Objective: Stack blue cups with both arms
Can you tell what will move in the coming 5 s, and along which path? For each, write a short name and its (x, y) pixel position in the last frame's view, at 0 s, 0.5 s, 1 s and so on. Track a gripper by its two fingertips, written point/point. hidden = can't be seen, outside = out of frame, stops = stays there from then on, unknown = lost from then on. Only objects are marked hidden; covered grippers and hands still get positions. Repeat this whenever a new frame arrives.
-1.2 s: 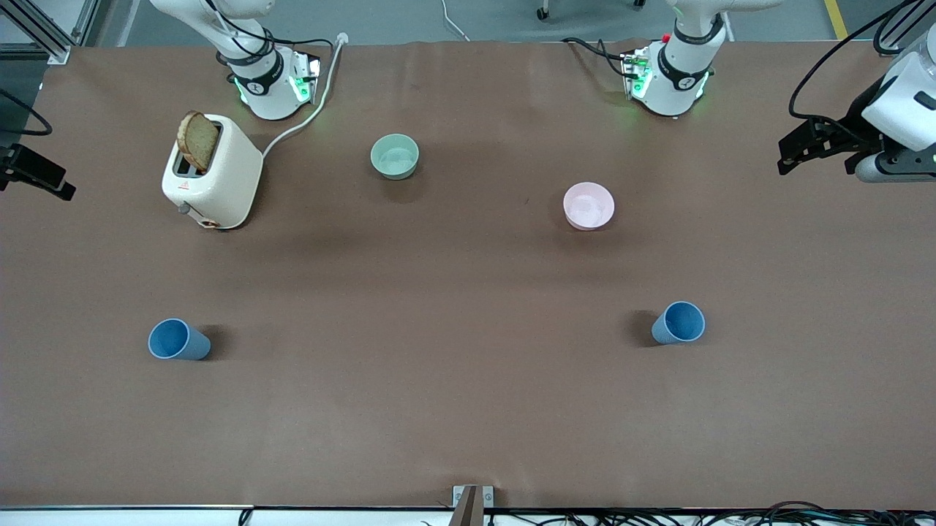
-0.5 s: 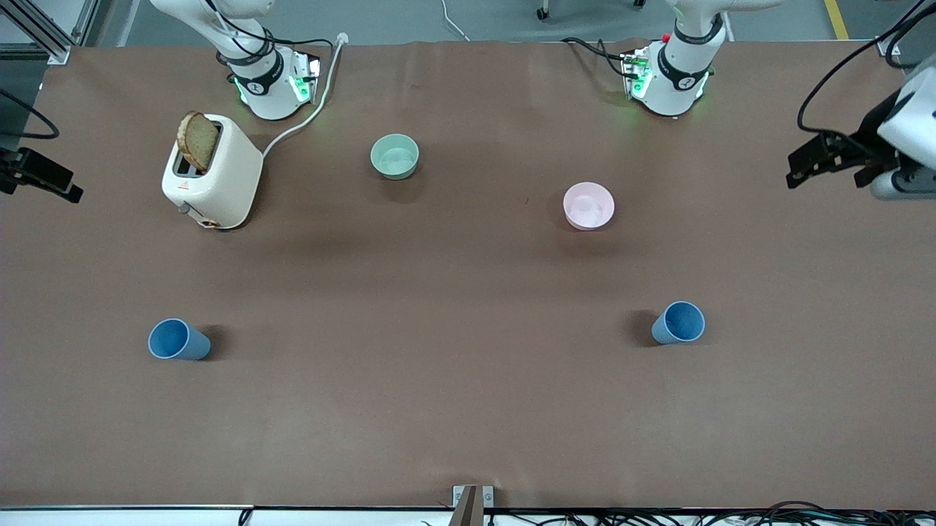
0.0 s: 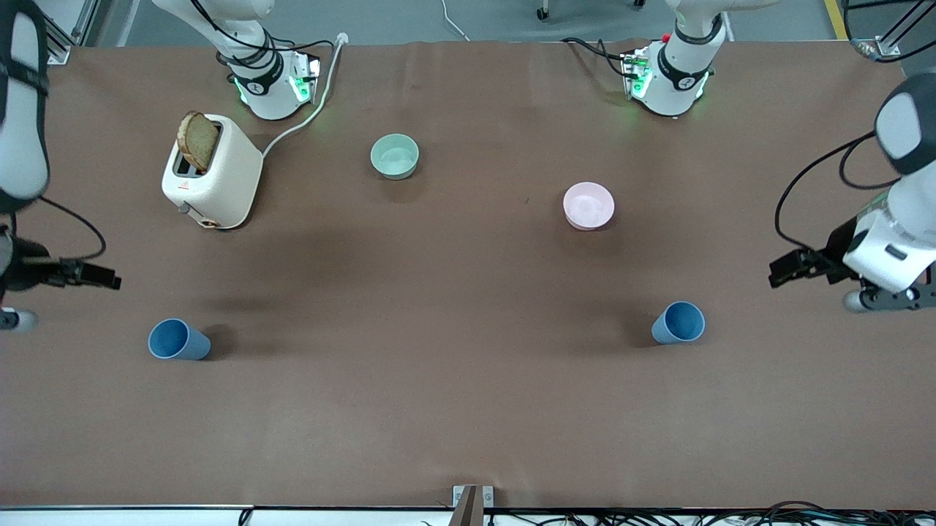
blue cup: (178, 340) (178, 340) (177, 341) (175, 341) (170, 341) (153, 337) (172, 336) (231, 337) (325, 311) (418, 279) (452, 268)
blue cup: (679, 323) (679, 323) (678, 323) (677, 324) (671, 325) (622, 322) (497, 286) (463, 281) stops
robot's left gripper: (772, 285)/(825, 282) (725, 319)/(769, 315) (694, 323)/(732, 321) (683, 326)/(704, 325) (690, 327)/(692, 327) (645, 328)/(647, 328) (506, 281)/(507, 280) (473, 278)/(478, 276) (472, 288)/(503, 276) (542, 269)/(591, 250) (736, 269)/(799, 256)
robot's right gripper: (65, 281)/(116, 283) (105, 335)/(149, 336) (133, 344)/(172, 345) (158, 345)/(165, 345) (148, 344)/(150, 345) (130, 339)/(132, 339) (150, 337)/(152, 338) (212, 336)/(214, 337) (303, 314)/(305, 315) (408, 277)/(410, 277) (438, 265)/(440, 265)

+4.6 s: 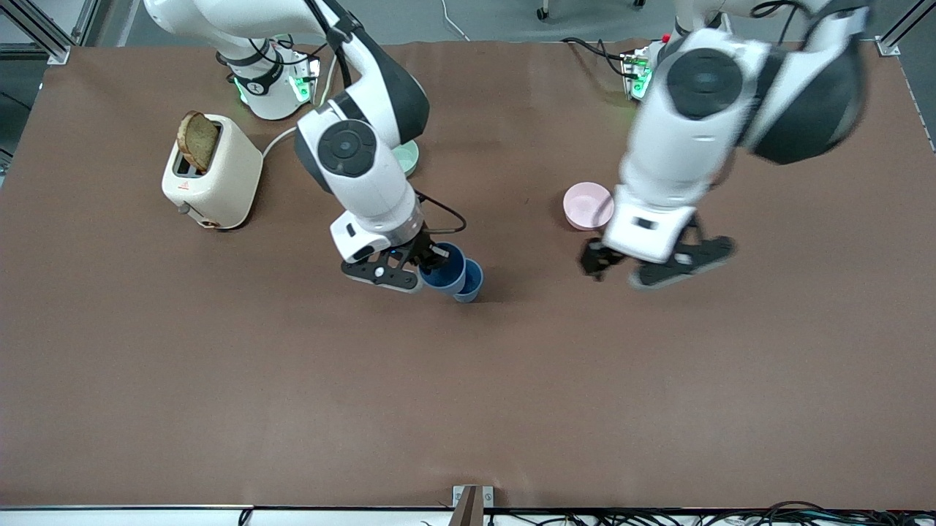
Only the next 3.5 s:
blue cup: (445, 269) (455, 268) (463, 271) stops
robot's left gripper: (599, 277)/(651, 258) (769, 248)/(837, 238) (786, 197)/(852, 190) (762, 172)/(826, 171) (773, 177)/(837, 177) stops
robot's right gripper: (425, 269)/(427, 270) (440, 263)/(442, 264) (443, 264)/(445, 265) (436, 268)/(453, 272) (384, 277)/(428, 290) (232, 250)/(280, 271) (71, 209)/(125, 225) (34, 193)/(92, 200)

